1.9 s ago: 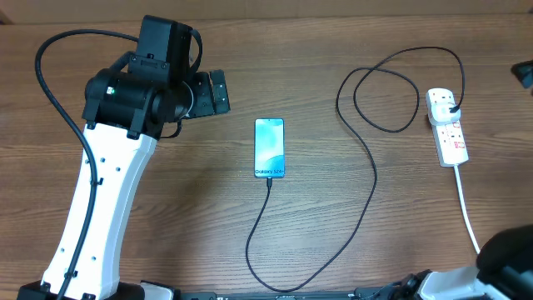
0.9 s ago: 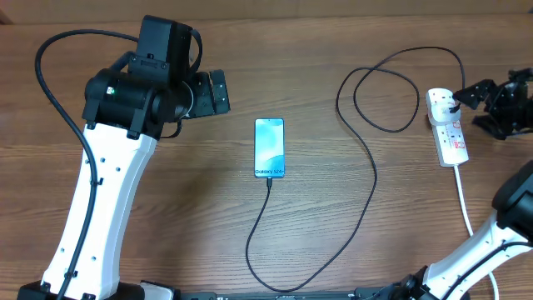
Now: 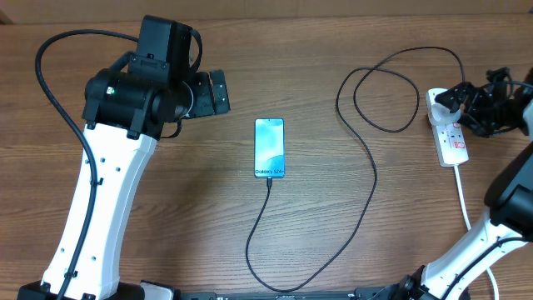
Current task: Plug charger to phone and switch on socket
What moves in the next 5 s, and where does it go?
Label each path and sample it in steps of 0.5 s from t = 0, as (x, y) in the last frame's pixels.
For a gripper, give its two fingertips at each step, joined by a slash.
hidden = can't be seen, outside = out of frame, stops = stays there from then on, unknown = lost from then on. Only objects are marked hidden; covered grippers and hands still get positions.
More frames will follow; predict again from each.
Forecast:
robot's right gripper: (438, 99)/(460, 117) (435, 100)/(458, 119) (435, 100)/(458, 119) (434, 103)/(458, 122) (434, 103)/(456, 122) (430, 103)/(453, 122) (430, 103)/(453, 122) (439, 107)/(457, 132) (465, 89)/(490, 113) (475, 82)/(504, 104) (475, 82)/(504, 104)

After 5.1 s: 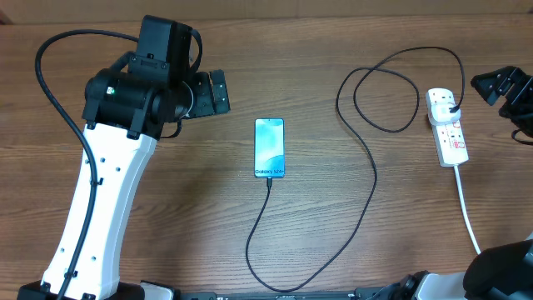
robot's left gripper: (172, 103)/(221, 94) (172, 104)/(221, 94) (167, 100)/(216, 91) (157, 125)/(205, 118) (144, 158)/(189, 156) (140, 173)/(181, 169) (138, 177)/(182, 175) stops

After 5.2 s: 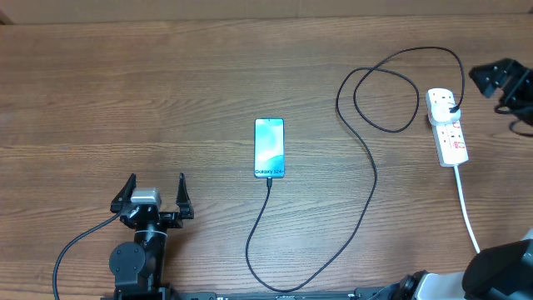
robot's right gripper: (472, 71)/(503, 91) (401, 35)/(444, 33) (372, 33)/(419, 19) (361, 91)/(406, 74) (357, 150)/(400, 131) (356, 172)/(397, 153) (361, 180)/(403, 165) (368, 176)/(410, 168) stops

